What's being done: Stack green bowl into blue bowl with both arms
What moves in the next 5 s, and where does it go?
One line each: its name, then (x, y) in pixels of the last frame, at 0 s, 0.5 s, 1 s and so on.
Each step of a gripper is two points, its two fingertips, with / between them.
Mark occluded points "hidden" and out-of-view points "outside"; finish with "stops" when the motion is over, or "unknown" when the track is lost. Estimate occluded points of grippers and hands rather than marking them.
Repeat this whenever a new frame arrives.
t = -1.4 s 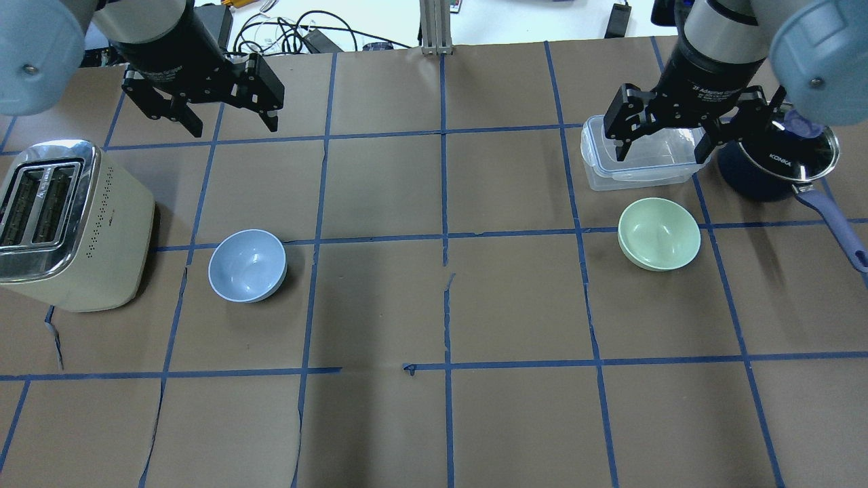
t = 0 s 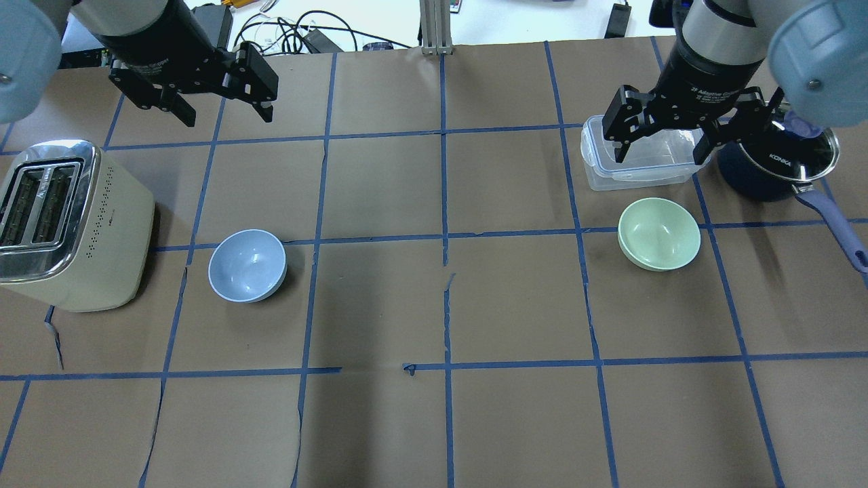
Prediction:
blue bowl: (247, 266) (247, 266) (247, 266) (247, 266) (247, 266) (247, 266) (247, 266) (250, 264) (309, 245) (368, 225) (422, 212)
robot's left gripper: (191, 123)/(264, 118) (189, 125)/(261, 123) (196, 130)/(267, 127) (199, 143)/(268, 140) (190, 191)/(253, 189) (172, 235)/(226, 234) (189, 262)/(234, 260) (205, 270)/(237, 269) (238, 255)/(241, 255) (304, 214)/(307, 214) (386, 221)/(389, 220)
robot's right gripper: (621, 156)/(693, 159) (620, 157)/(692, 160) (620, 158)/(691, 160) (620, 158)/(691, 161) (619, 159)/(691, 161) (611, 171)/(678, 173) (601, 195)/(658, 190) (618, 224)/(671, 217) (613, 237)/(663, 230) (605, 247)/(652, 237) (614, 249)/(648, 239)

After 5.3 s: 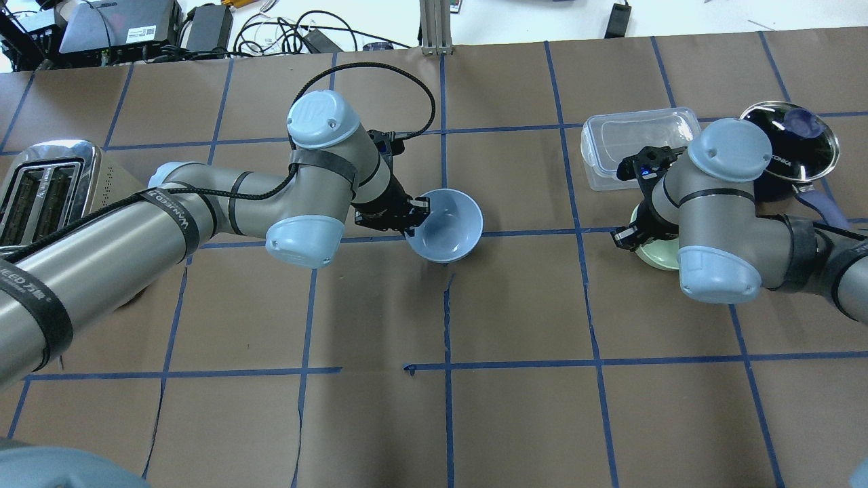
green bowl: (667, 235) (674, 216) (668, 184) (585, 165) (499, 177) (471, 204) (449, 231) stops
robot's left gripper: (409, 231)/(411, 231) (401, 232)/(423, 229) (356, 185)/(407, 182) (261, 158)/(321, 160) (225, 153)/(292, 154) (221, 157)/(288, 158) (217, 159)/(284, 158) (213, 163)/(280, 159) (211, 164)/(280, 158) (211, 154)/(279, 147) (211, 153)/(280, 146)
robot's right gripper: (629, 245)/(636, 243) (637, 225)/(639, 224) (628, 196)/(631, 195) (550, 166)/(552, 165) (456, 175)/(459, 175) (418, 206)/(421, 206) (409, 225)/(414, 225) (406, 214)/(436, 214) (447, 169)/(503, 177) (509, 164)/(572, 171) (545, 171)/(612, 176)

